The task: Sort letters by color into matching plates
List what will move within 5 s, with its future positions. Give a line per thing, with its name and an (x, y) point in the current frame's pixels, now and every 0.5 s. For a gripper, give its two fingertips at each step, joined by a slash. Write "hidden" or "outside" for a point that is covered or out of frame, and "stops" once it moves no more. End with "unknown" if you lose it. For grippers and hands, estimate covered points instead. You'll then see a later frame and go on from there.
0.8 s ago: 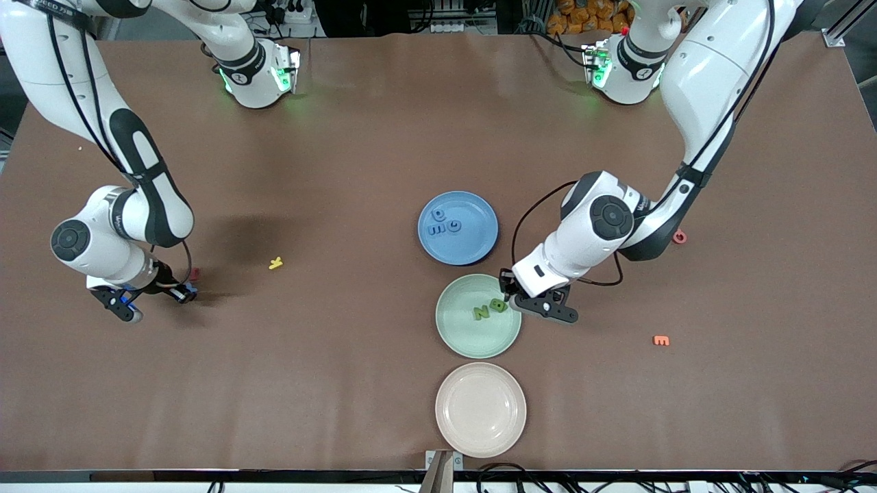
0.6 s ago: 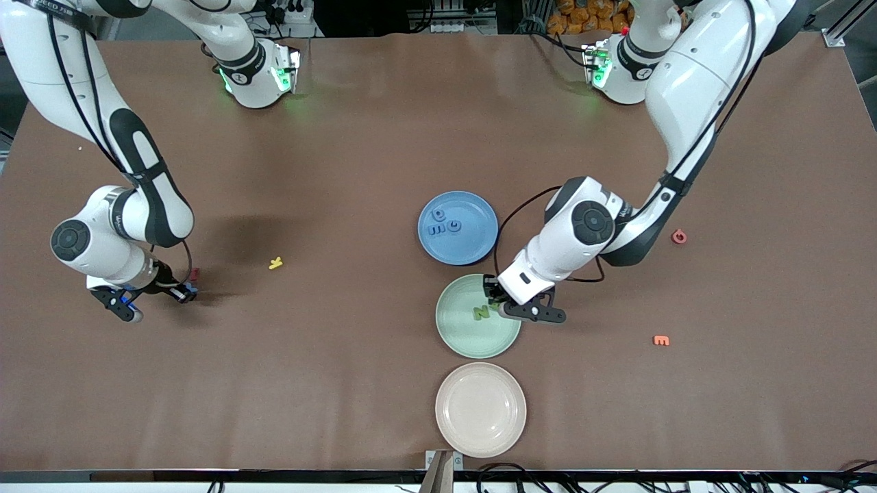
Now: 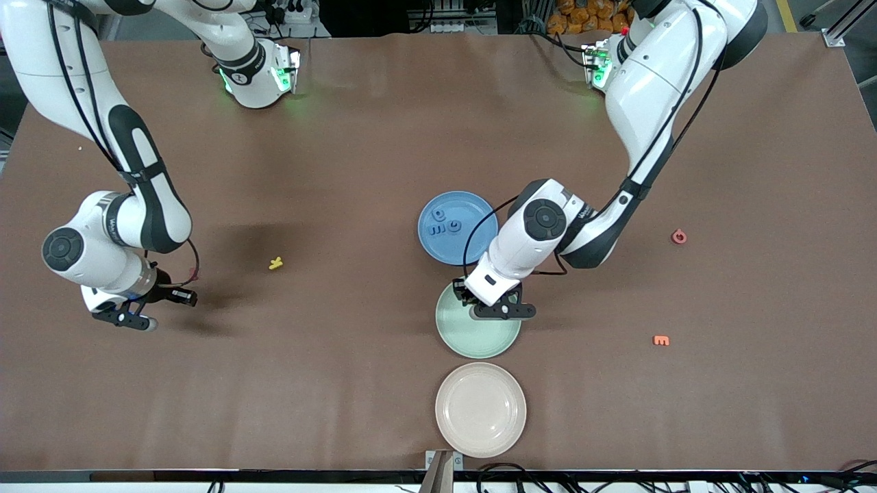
robot's left gripper: (463, 302)/(474, 302) (459, 307)/(490, 307) (490, 309)/(530, 314) (586, 286)/(634, 291) (675, 258)/(730, 255) (694, 233)/(752, 228) (709, 227)/(769, 224) (738, 214)/(795, 209) (756, 205)/(816, 203) stops
robot's right gripper: (180, 299)/(193, 302) (200, 306)/(213, 307) (248, 305)/(262, 305) (316, 291)/(330, 288) (375, 259)/(387, 253) (424, 235)/(435, 228) (432, 233)/(453, 218) (398, 266)/(432, 247) (296, 309)/(336, 294) (198, 330)/(242, 322) (137, 316)/(185, 312)

